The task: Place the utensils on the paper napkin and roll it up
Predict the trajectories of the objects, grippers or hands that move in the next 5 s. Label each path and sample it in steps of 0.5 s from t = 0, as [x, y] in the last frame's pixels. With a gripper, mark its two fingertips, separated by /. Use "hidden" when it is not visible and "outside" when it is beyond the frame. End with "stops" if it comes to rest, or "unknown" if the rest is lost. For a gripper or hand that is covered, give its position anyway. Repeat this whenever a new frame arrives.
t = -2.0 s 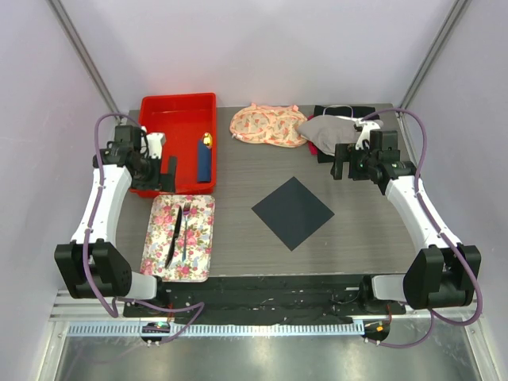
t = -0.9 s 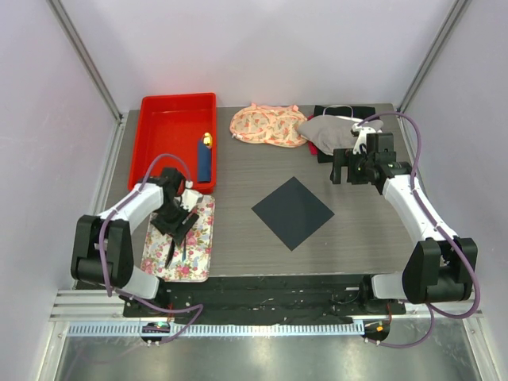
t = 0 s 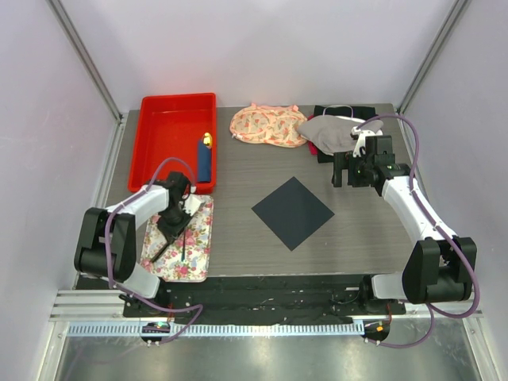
black knife: [171, 239] [163, 238] [195, 200] [250, 192] [288, 196] [294, 199] stops
robot's left gripper: [170, 241]/[171, 242] [160, 240]/[161, 242] [196, 200]/[197, 201] [268, 190]/[270, 190] [290, 200]/[292, 199] [296, 202]/[298, 202] [296, 205]/[298, 204] [293, 203]/[303, 201] [282, 191]/[283, 191] [269, 212]/[269, 212] [267, 214]/[267, 214]
robot's right gripper: [333, 181]/[360, 179] [333, 181]/[360, 179] [332, 180]/[359, 180] [334, 183]/[361, 184] [335, 184]/[363, 185] [333, 186]/[360, 188] [333, 186]/[359, 188] [331, 187]/[357, 188] [322, 194]/[331, 194] [305, 208]/[305, 208] [305, 215]/[306, 214]

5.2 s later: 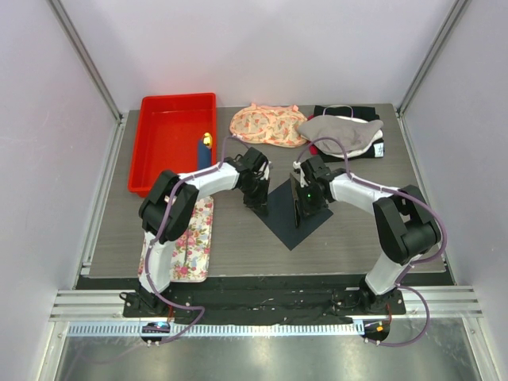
iridescent fork: [187, 234] [187, 234] [187, 234] [187, 234] [187, 234] [187, 234] [190, 227] [216, 181] [243, 168] [243, 161] [257, 149]
robot's left gripper: [267, 214]/[267, 214] [266, 214]/[266, 214] [261, 205]/[270, 205] [209, 192]/[225, 195] [180, 221]/[189, 222] [190, 217]/[193, 217] [194, 217]/[194, 217] [223, 152]/[223, 152] [241, 146]/[241, 146] [239, 143]/[239, 143] [217, 148]/[237, 136]
robot's right gripper: [303, 216]/[307, 215] [300, 217]/[307, 215] [295, 206]/[306, 202] [294, 195]/[313, 187] [295, 196]/[315, 188] [296, 196]/[316, 188] [292, 198]/[311, 189] [276, 181]/[291, 174] [247, 170]/[261, 165] [246, 176]/[251, 173] [258, 164]/[258, 164]

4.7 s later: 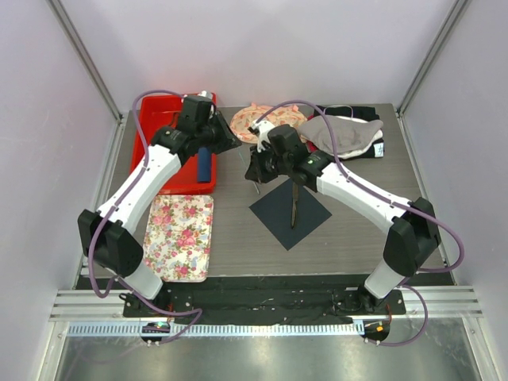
iridescent fork: [245, 160] [264, 142] [262, 137] [262, 140] [263, 143] [263, 146] [263, 151] [271, 165] [283, 187] [286, 193] [287, 196]
robot's left gripper: [237, 144]/[241, 142] [210, 137]/[227, 126] [251, 142]/[257, 138] [253, 142]/[258, 139] [254, 140]/[259, 136] [261, 143]/[263, 140] [264, 144]/[264, 144] [269, 160]/[269, 160] [288, 189]/[288, 189] [287, 193]/[287, 193] [288, 195]/[289, 195]
robot's right gripper: [248, 175]/[249, 175] [261, 158]/[261, 158] [258, 155]/[257, 155] [258, 160]/[258, 160] [258, 160]/[258, 160] [257, 161]/[257, 161] [257, 162]/[257, 163] [269, 152]/[280, 158] [300, 176]/[322, 177] [306, 180]/[329, 180] [306, 179]/[328, 180]

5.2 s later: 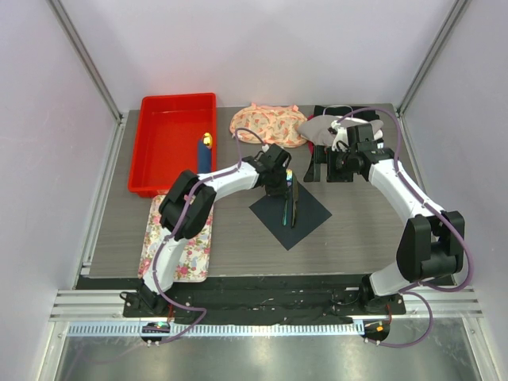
robot's left gripper: [287, 197]/[289, 196] [288, 197]/[289, 196] [288, 197]/[290, 197] [290, 198]/[291, 198] [290, 199]/[292, 198] [289, 198]/[294, 197] [279, 175]/[281, 175] [274, 200]/[274, 200] [267, 203]/[267, 203] [262, 202]/[262, 202] [255, 183]/[269, 186]
robot's right gripper: [306, 179]/[328, 180] [305, 180]/[327, 180] [304, 180]/[327, 181] [304, 180]/[326, 181] [304, 180]/[326, 181] [304, 180]/[325, 181] [307, 183]/[320, 184] [307, 200]/[309, 200] [301, 200]/[303, 201] [296, 200]/[298, 200] [290, 184]/[299, 185]

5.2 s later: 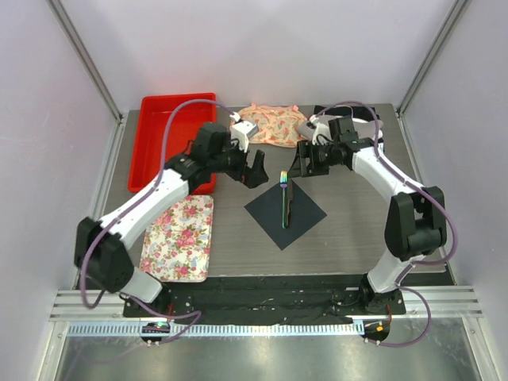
robot's left gripper: [249, 165]/[268, 179] [276, 221]/[275, 242] [281, 249]/[278, 255] [285, 247]/[283, 252] [286, 248]/[286, 248] [290, 233]/[290, 233] [290, 221]/[290, 221] [290, 214]/[290, 214] [290, 207]/[290, 207] [290, 206]/[290, 206] [286, 202]/[287, 207]
robot's right gripper: [288, 175]/[302, 175] [297, 183]/[313, 185] [299, 189]/[314, 192] [300, 189]/[314, 192] [301, 189]/[315, 193] [301, 189]/[315, 193] [303, 191]/[312, 193] [304, 202]/[307, 204] [298, 209]/[300, 210] [293, 218]/[295, 218] [295, 221]/[295, 222]

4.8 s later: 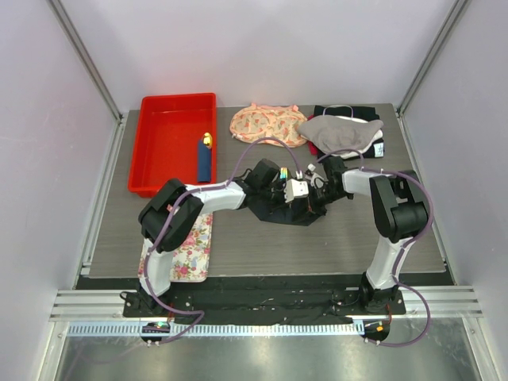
robot's left gripper: [289, 206]/[289, 206] [273, 193]/[277, 199] [278, 211]/[279, 212] [278, 218]/[279, 218] [276, 221]/[277, 221] [277, 220]/[279, 220] [270, 218]/[272, 217] [262, 218]/[265, 218] [279, 214]/[281, 214] [276, 216]/[276, 216] [276, 216]/[276, 216]

